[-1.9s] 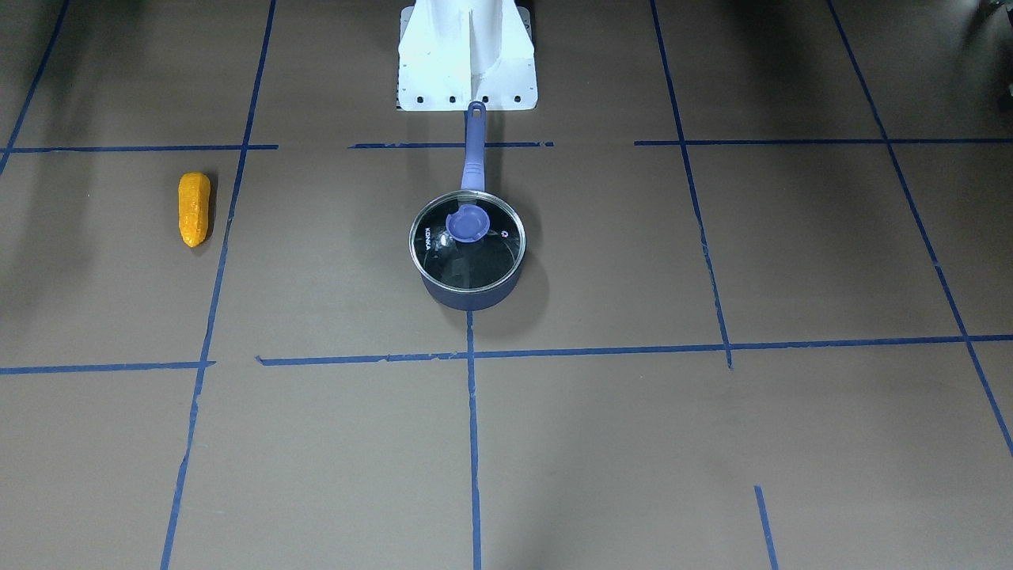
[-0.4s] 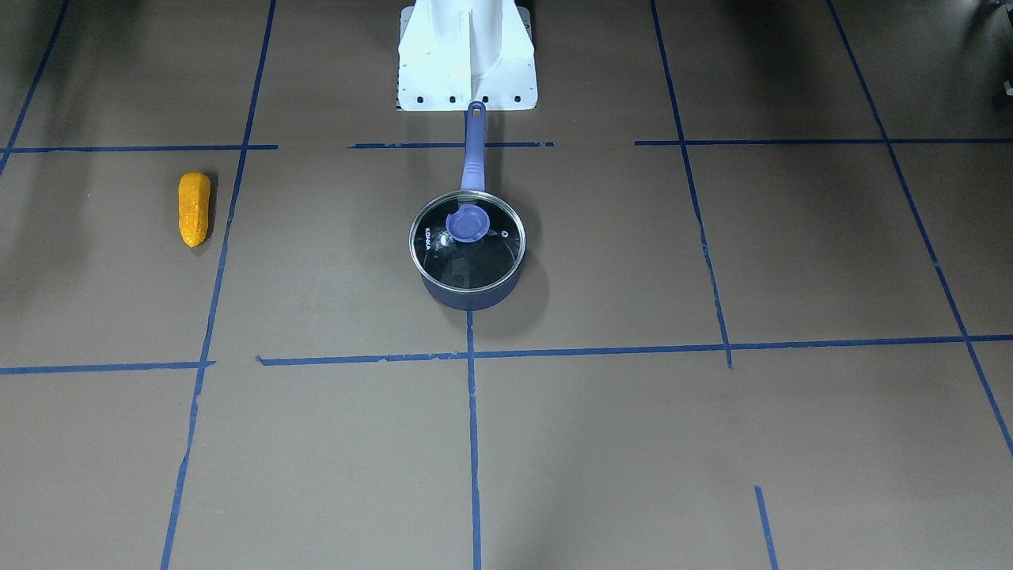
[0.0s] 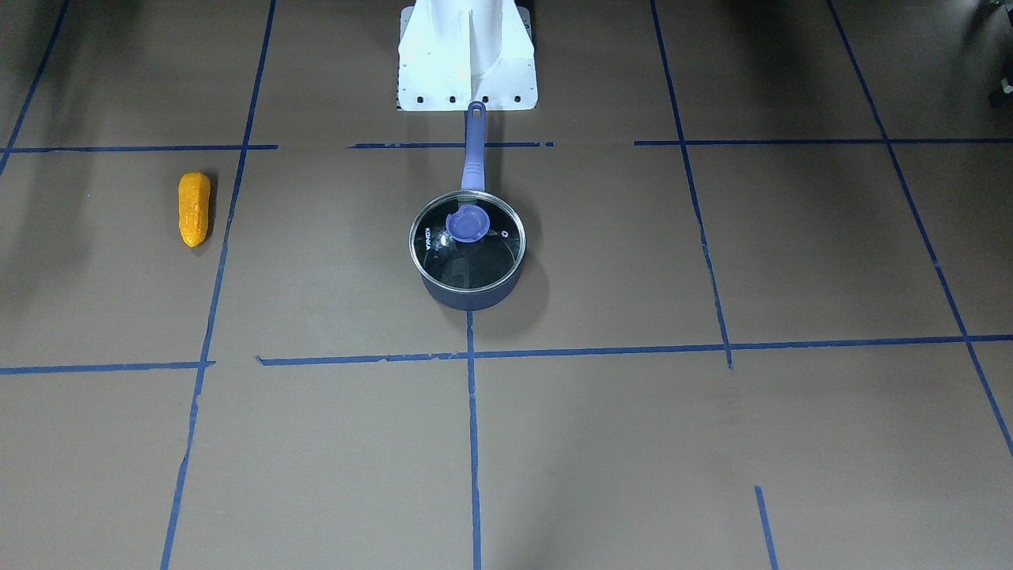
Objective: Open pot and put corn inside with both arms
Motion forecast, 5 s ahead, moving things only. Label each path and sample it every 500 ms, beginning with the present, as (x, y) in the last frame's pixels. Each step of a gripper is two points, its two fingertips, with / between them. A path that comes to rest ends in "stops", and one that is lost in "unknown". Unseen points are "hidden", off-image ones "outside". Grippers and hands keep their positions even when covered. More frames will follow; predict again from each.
glass lid with blue knob: (467, 239) (467, 239) (467, 239) (467, 239) (467, 239) (467, 239) (467, 239) (465, 239) (478, 240) (546, 245) (614, 249)
robot's left gripper: outside/(991, 100) (1000, 122)/(948, 110) (826, 133)/(769, 123) (594, 145)/(534, 140) (509, 181)/(449, 184) (491, 209)/(431, 216) (492, 219)/(434, 227) (490, 227)/(441, 234) (496, 220)/(452, 225) (629, 202)/(586, 202) (674, 232)/(635, 232)

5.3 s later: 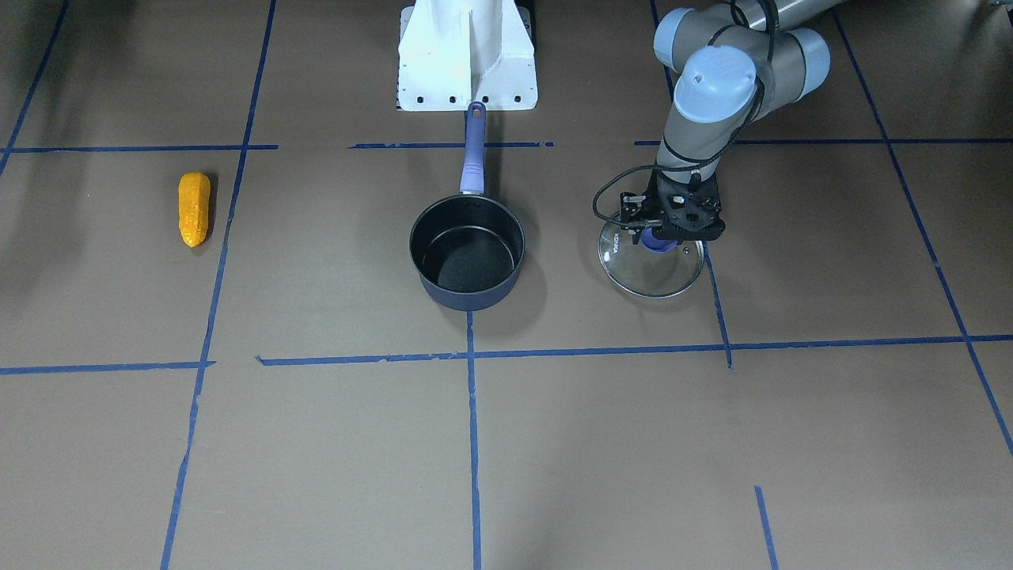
yellow corn cob: (193, 209) (193, 209) (193, 209) (193, 209) (194, 210) (196, 211) (280, 217) (364, 223) (422, 229) (453, 237) (470, 256)
robot's left gripper: (674, 242)/(636, 242) (678, 241)/(635, 240) (729, 215)/(673, 214) (855, 180)/(798, 176) (880, 172)/(822, 165) stops
robot's right gripper: outside outside outside (136, 216)/(83, 222) (220, 213)/(169, 218) (223, 212)/(186, 216) (233, 211)/(213, 214) (379, 209)/(357, 211) (456, 212)/(434, 211) (468, 215)/(445, 214) (472, 209)/(417, 207)

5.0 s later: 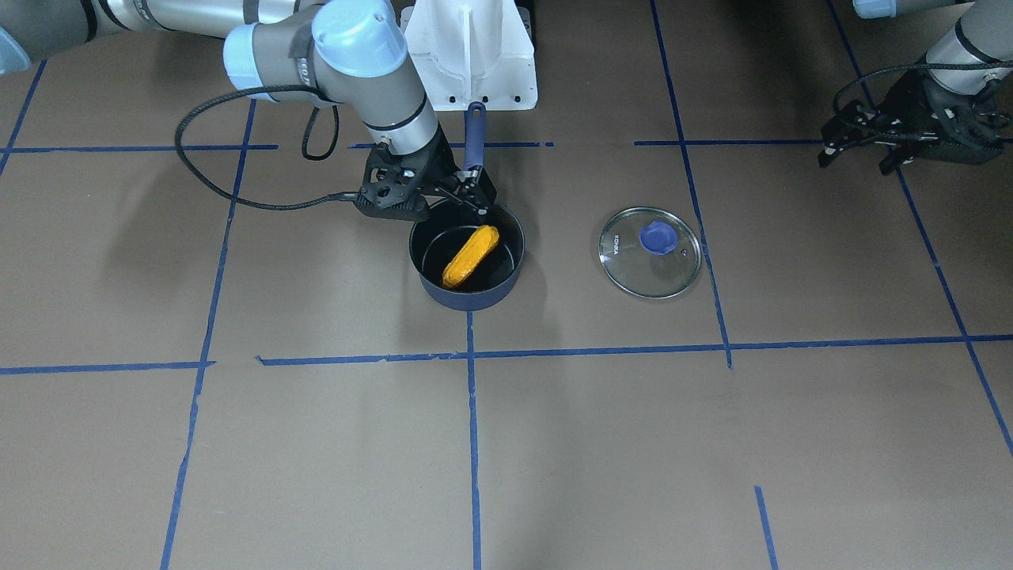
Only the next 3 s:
robot's left gripper: (880, 170)/(822, 163) (890, 170)/(832, 163) (972, 169)/(909, 157) outside outside stops
robot's right gripper: (474, 209)/(419, 207) (288, 214)/(232, 214) (18, 215)/outside outside outside stops

